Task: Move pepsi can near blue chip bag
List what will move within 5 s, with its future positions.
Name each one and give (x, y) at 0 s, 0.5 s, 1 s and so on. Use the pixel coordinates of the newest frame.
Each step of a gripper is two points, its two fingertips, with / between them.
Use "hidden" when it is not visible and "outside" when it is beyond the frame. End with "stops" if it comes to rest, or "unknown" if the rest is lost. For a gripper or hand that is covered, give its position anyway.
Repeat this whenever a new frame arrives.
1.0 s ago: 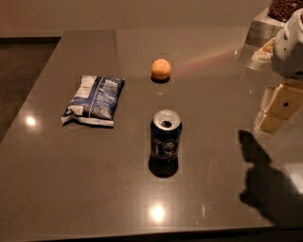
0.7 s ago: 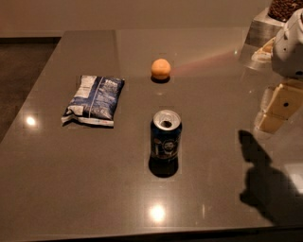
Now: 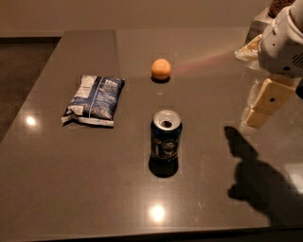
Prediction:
blue pepsi can: (166, 136) (166, 136) (166, 136) (166, 136) (166, 136) (165, 124) (168, 108) (168, 86) (166, 73) (169, 71) (174, 72)
robot gripper: (244, 130)/(237, 55) (211, 133)/(202, 63) (183, 144)/(174, 77) (171, 150)/(163, 89) (163, 152)/(155, 101) (161, 137)/(157, 105) (163, 116)/(161, 88) (161, 91)/(160, 67) (157, 78)/(159, 56) (162, 75)/(163, 56) (166, 76)/(168, 57)

